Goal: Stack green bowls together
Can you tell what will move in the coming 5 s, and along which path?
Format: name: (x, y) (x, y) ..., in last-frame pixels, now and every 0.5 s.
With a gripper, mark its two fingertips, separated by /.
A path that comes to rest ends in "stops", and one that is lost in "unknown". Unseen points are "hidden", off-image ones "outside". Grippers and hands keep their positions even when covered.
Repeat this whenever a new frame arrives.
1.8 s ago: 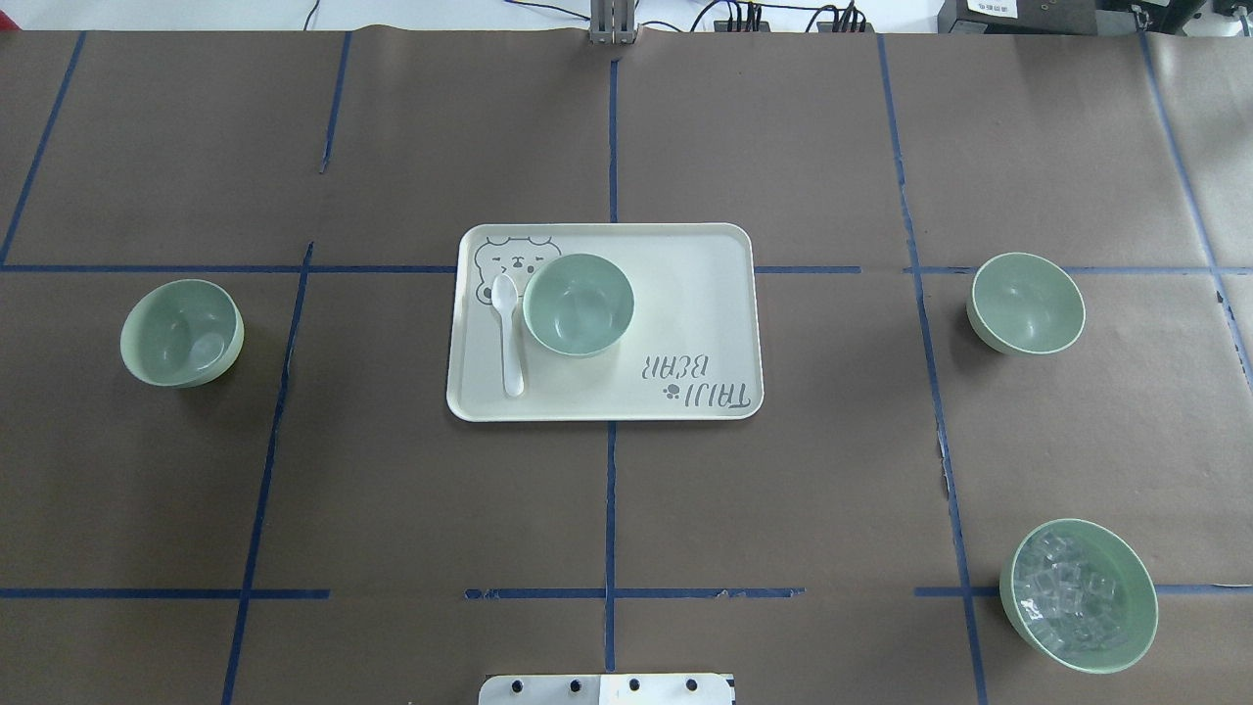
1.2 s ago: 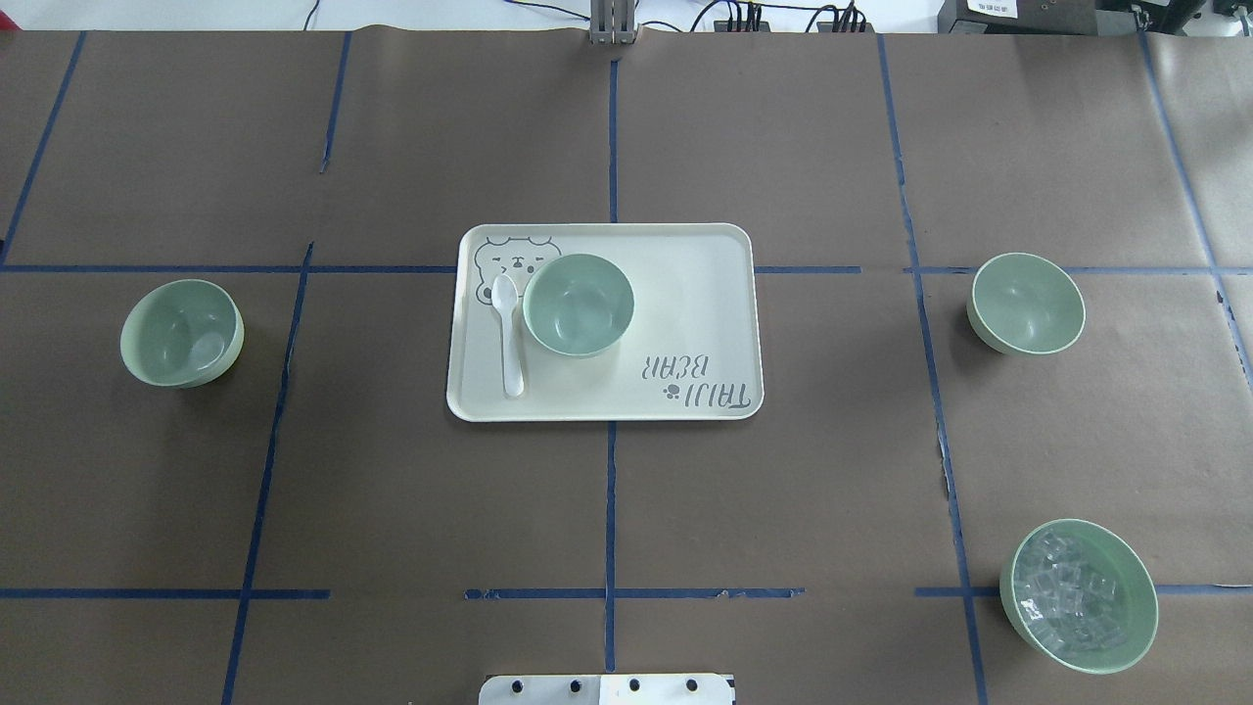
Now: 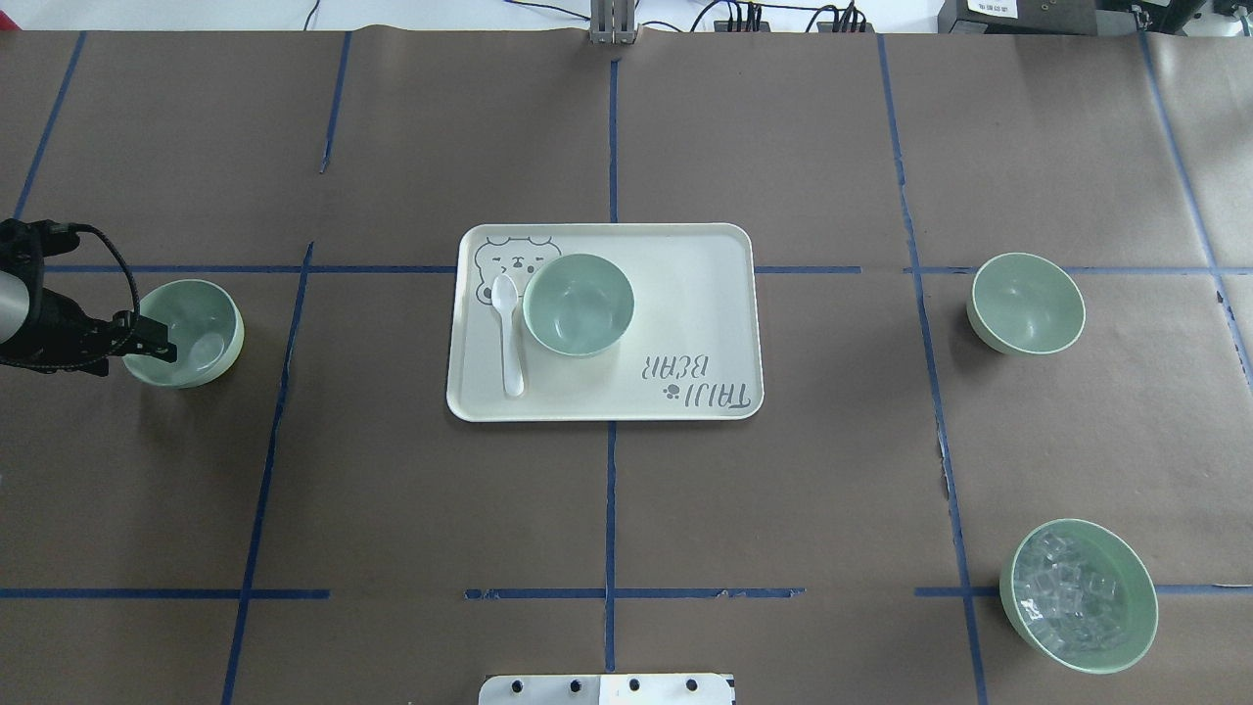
pale green bowl: (182, 333) (183, 337) (189, 344) (204, 307) (245, 241) (276, 207) (318, 200) (402, 232) (501, 272) (550, 276) (565, 276)
pale green bowl: (1026, 304) (1026, 304) (1026, 304) (1026, 304) (1026, 304) (1026, 304) (1026, 304) (1017, 308) (1018, 282) (1023, 255) (1026, 247)
robot's left gripper: (106, 368)/(173, 355) (127, 373)/(169, 365) (149, 366)/(153, 365) (152, 335)/(156, 334) (193, 264)/(198, 262) (224, 239)/(229, 237) (265, 237)/(269, 234) (338, 270)/(342, 268) (454, 314)/(458, 311) (511, 316)/(514, 314) (522, 317)/(525, 315)
robot's right gripper: outside outside (1215, 252)/outside (1180, 279)/(1251, 285) (1116, 304)/(1184, 309) (1060, 309)/(1124, 316) (1044, 316)/(1094, 321) (1051, 321)/(1057, 321) (1046, 295)/(1050, 296) (1052, 266)/(1055, 267) (1054, 261)/(1058, 262)

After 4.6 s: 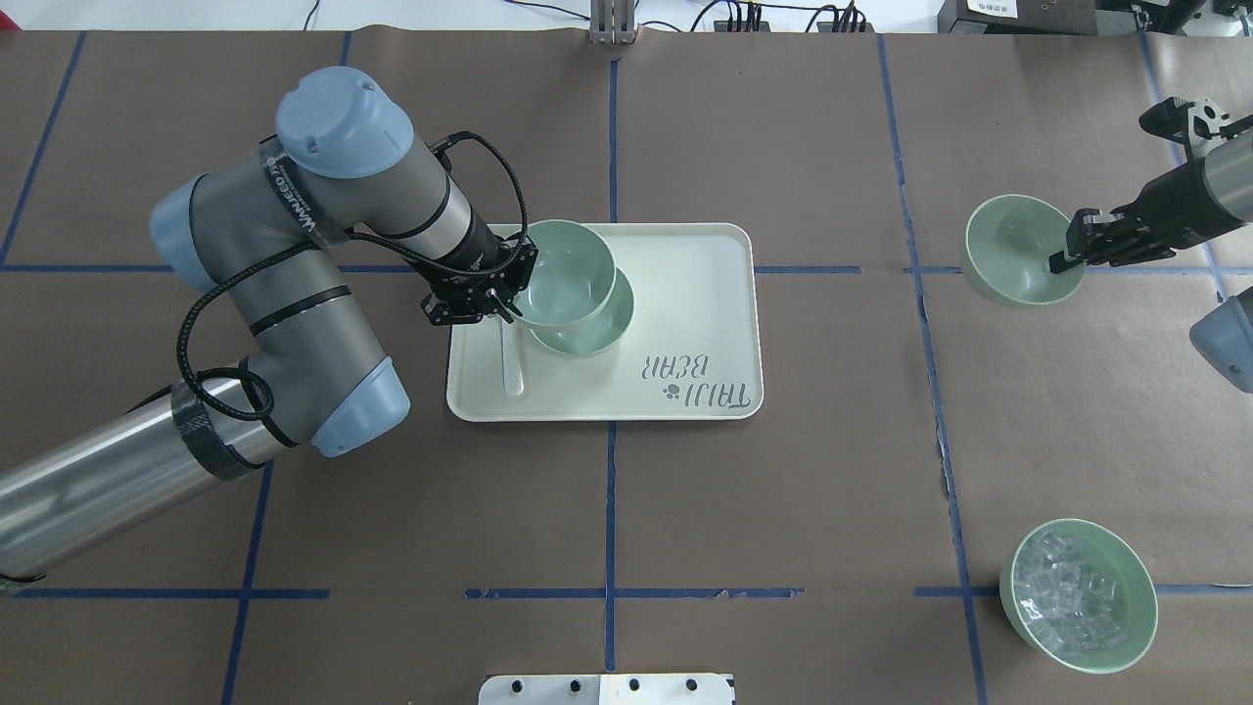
pale green bowl: (558, 276) (567, 276) (573, 282) (576, 289) stops
pale green bowl: (1024, 251) (1027, 246) (1028, 245) (988, 236) (855, 207) (745, 201) (666, 229) (587, 256) (582, 275) (580, 292) (580, 292)
robot's left gripper: (515, 317)/(519, 315) (522, 317)/(525, 314) (525, 314)/(529, 312) (517, 317)/(540, 301) (475, 312)/(539, 269) (378, 252)/(453, 216) (267, 202)/(349, 176) (229, 189)/(312, 166) (220, 187)/(303, 164) stops
robot's right gripper: (1052, 264)/(1056, 265) (1054, 261)/(1058, 262) (1054, 261)/(1058, 262) (1049, 256)/(1053, 257) (939, 210)/(943, 211) (743, 229)/(747, 231) (650, 257)/(655, 258) (635, 284)/(640, 285) (625, 291)/(635, 294) (597, 279)/(656, 298) (652, 255)/(724, 273)

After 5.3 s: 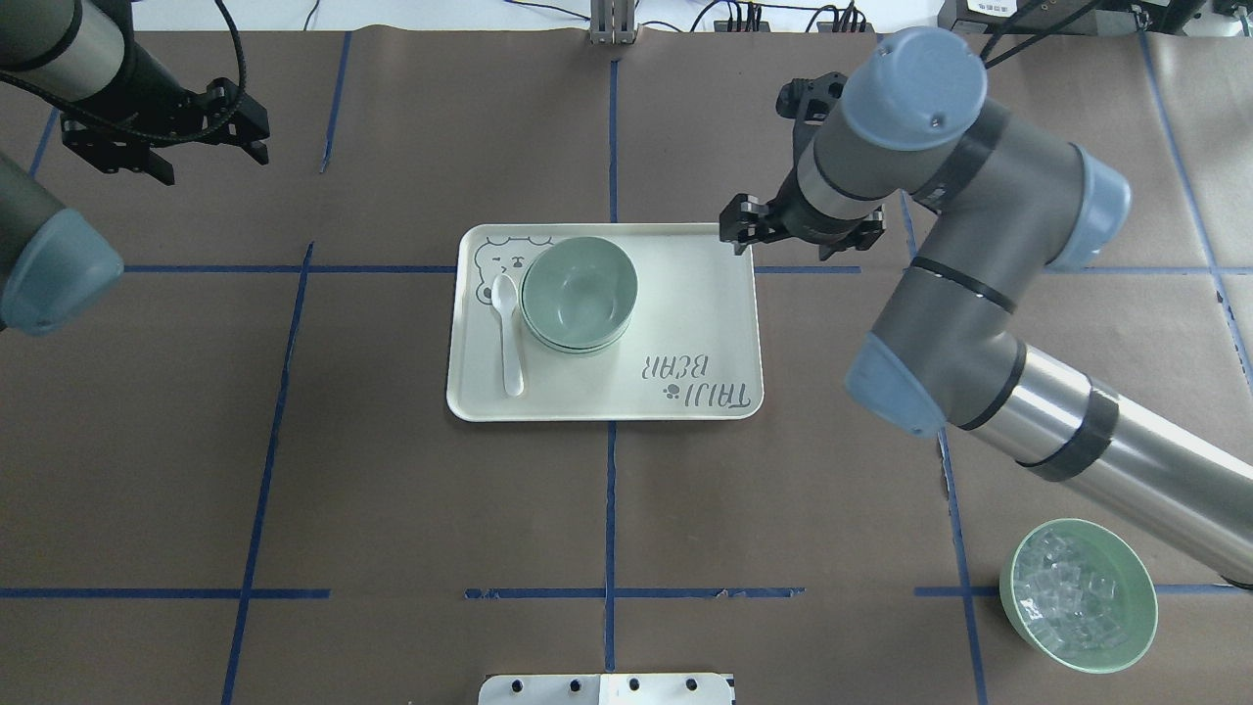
robot's left gripper: (173, 175)/(260, 158) (8, 146)/(101, 144) outside outside outside outside outside stops
robot's right gripper: (741, 246)/(817, 252) (963, 218)/(1040, 209) (1209, 222)/outside outside outside outside outside outside outside stops

